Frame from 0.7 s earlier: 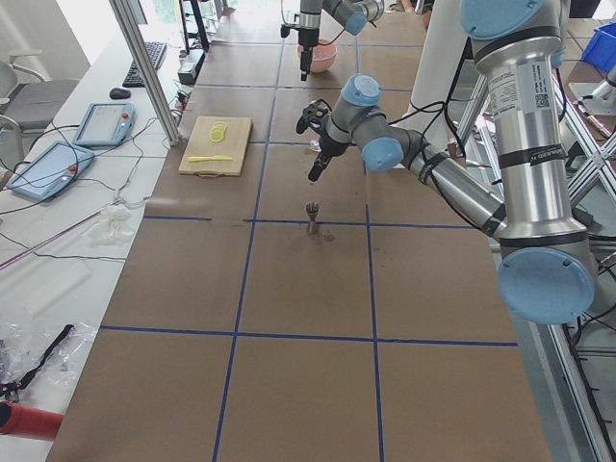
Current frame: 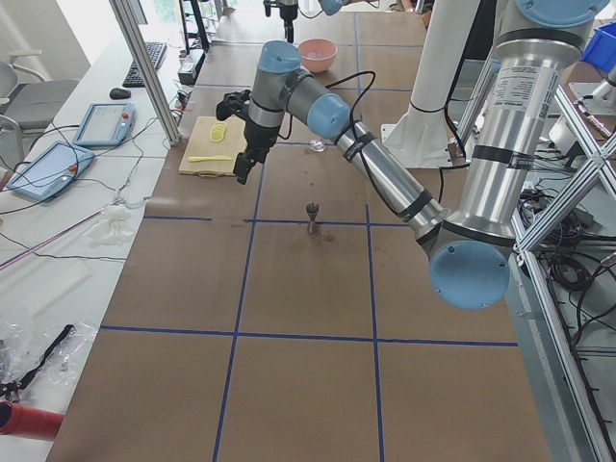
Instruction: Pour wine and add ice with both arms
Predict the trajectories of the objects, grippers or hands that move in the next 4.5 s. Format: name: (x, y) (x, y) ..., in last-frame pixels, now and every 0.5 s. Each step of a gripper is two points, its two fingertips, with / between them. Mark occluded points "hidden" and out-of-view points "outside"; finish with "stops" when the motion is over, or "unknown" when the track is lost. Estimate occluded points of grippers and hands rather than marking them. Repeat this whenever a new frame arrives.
robot's left gripper: (243, 183)/(261, 164) (234, 240)/(248, 213) (258, 295)/(264, 263) (268, 321)/(272, 287) (264, 328)/(268, 294) (264, 335)/(268, 301) stops
robot's right gripper: (291, 53)/(289, 42) (286, 23)/(281, 14) (287, 16)/(284, 8) (295, 9)/(294, 3) (301, 10)/(301, 3) (302, 9)/(303, 3) (300, 5)/outside stops

